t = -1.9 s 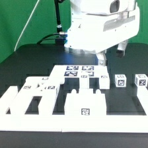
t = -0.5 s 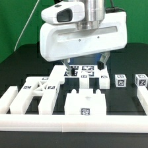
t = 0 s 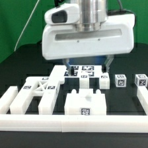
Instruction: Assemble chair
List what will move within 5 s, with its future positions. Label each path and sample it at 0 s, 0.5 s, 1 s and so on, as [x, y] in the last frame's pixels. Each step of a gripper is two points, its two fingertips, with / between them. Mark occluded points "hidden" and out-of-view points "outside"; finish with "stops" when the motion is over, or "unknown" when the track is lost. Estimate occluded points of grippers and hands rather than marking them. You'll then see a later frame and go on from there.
white chair seat: [85, 103] [85, 103] [85, 103] [89, 103] [93, 103] [100, 104] [113, 106] [125, 108] [128, 109] stops
gripper: [75, 74]/[102, 71] [58, 94]/[85, 93] [61, 102]/[87, 101] [68, 102]/[81, 101] [74, 102]/[75, 102] [75, 102]/[76, 102] [95, 101]/[96, 101] [105, 106]/[107, 106] [105, 108]/[107, 108] [95, 108]/[118, 108] [92, 108]/[120, 108]

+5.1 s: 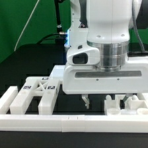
white chair leg: hidden hidden [104, 81] [104, 81] [104, 81] [104, 81] [105, 81] [105, 80] [108, 69] [116, 60] [125, 55]
gripper: [92, 108]/[120, 108] [87, 86]/[114, 85] [91, 80]/[116, 79] [92, 72]/[115, 72] [93, 74]/[116, 75] [96, 77]/[117, 78] [96, 79]/[117, 81] [101, 80]/[111, 80] [102, 76]/[111, 77] [109, 58]/[119, 58] [117, 52]/[128, 52]

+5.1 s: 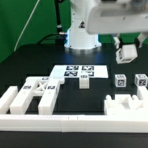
white chair seat: [128, 109] [128, 109] [128, 109] [128, 109] [128, 109] [128, 109] [125, 109] [123, 109] stops
white chair leg: [126, 54] [133, 58] [139, 65] [139, 73] [144, 83] [146, 90] [144, 96] [142, 98] [139, 97] stops
gripper: [122, 47]/[133, 46] [125, 47]/[138, 46] [130, 51]/[143, 50] [132, 57]/[144, 56] [136, 68]/outside [140, 77]/outside [138, 83]/outside [134, 84]/[146, 83] [128, 85]/outside [126, 85]/outside [129, 86]/outside

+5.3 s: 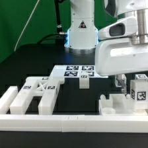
white chair seat: [123, 109] [123, 109] [124, 109] [126, 109] [127, 109] [126, 108] [126, 108] [127, 108] stops
white chair leg: [139, 97] [139, 97] [141, 97] [142, 98] [143, 98] [143, 99] [143, 99] [143, 98] [145, 97] [144, 98] [144, 99]
gripper: [130, 92]/outside [128, 92]/outside [134, 91]/[147, 90] [140, 91]/outside [141, 91]/outside [134, 90]/outside [131, 92]/outside [138, 92]/outside [139, 91]/outside [137, 90]/[147, 93] [135, 88]/outside

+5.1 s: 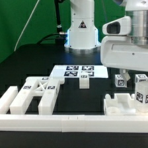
white chair leg: [144, 99] [145, 99] [146, 98] [146, 99] [145, 100] [144, 101] stops
gripper: [133, 87]/outside [133, 89]/outside [137, 91]/outside [141, 91]/outside [142, 90]/outside [145, 90]/outside [131, 92]/outside [130, 94]/outside [138, 94]/outside [141, 92]/outside [140, 90]/outside

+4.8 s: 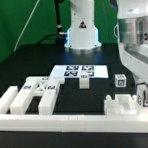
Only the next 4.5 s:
white chair seat: [128, 109] [128, 109] [128, 109] [128, 109] [128, 109] [128, 109] [128, 109] [128, 109] [128, 109] [121, 107]
white chair leg: [144, 102] [144, 102] [145, 102] [145, 102] [144, 102] [144, 103] [144, 103] [144, 103] [144, 103] [137, 102]
gripper: [142, 92]/[147, 96] [134, 92]/outside [131, 95]/outside [138, 95]/outside [137, 94]/outside [142, 92]/[145, 97] [138, 90]/outside [131, 93]/outside [133, 96]/outside [130, 96]/[145, 98]

